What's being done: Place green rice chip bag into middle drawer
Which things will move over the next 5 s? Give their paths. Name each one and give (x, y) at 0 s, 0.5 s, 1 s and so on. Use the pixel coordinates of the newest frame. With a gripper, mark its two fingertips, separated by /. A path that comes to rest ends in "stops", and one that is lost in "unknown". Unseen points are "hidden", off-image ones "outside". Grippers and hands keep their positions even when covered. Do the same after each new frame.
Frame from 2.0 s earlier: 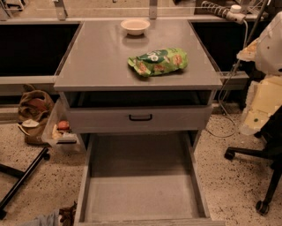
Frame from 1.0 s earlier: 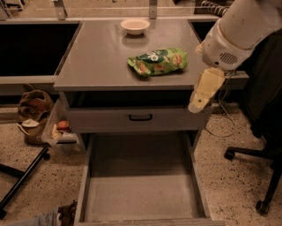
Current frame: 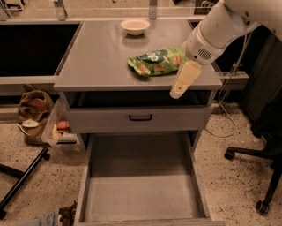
green rice chip bag: (159, 62) (159, 62) (159, 62) (159, 62) (159, 62) (160, 62) (163, 61) (170, 61) stops
robot gripper: (174, 96)/(183, 48) (167, 84)/(176, 45) (156, 78)/(164, 43) (149, 75)/(157, 43) (150, 77)/(158, 47) (152, 79)/(159, 50) (155, 79)/(162, 51) (163, 78)/(171, 50) (169, 75)/(178, 46) (170, 76)/(178, 47) (171, 78)/(178, 50)

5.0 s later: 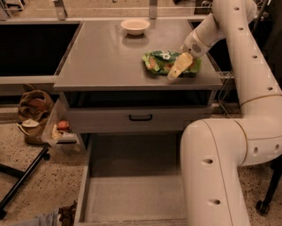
green rice chip bag: (171, 63) (174, 61) (174, 61) (177, 54) (179, 48) (183, 40) (191, 31) (184, 24) (190, 29) (196, 41) (195, 61)
robot gripper: (171, 78)/(178, 50) (172, 80)/(179, 54) (171, 79)/(178, 56) (175, 70)/(180, 51) (179, 61)/(183, 46) (185, 53)/(187, 41) (195, 45)/(197, 33) (188, 39)/(190, 26) (194, 44)/(195, 31) (200, 57)/(201, 41) (201, 77)/(200, 56)

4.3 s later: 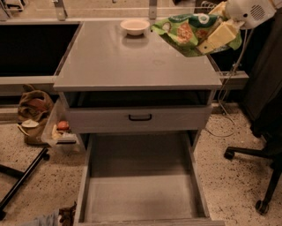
green rice chip bag: (197, 34) (195, 54) (194, 74) (189, 94) (180, 114) (170, 134) (167, 141) (161, 148) (152, 157) (153, 165) (154, 167)
robot gripper: (200, 50)/(201, 36) (201, 70)/(201, 51) (201, 91)/(200, 67) (198, 110)/(196, 84) (186, 128)/(185, 106) (174, 146)/(173, 127) (171, 152)/(170, 135) (163, 159)/(162, 143) (152, 167)/(152, 153) (151, 173)/(152, 161) (150, 175)/(152, 164)

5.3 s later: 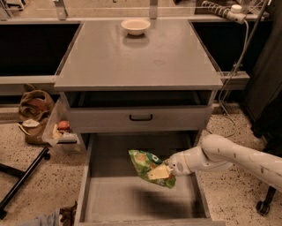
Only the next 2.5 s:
green rice chip bag: (152, 169) (151, 174) stops
robot gripper: (148, 176)/(150, 166) (146, 180)/(147, 170) (145, 180)/(147, 172) (145, 179)/(147, 171) (145, 180)/(147, 171) (143, 180)/(147, 168)

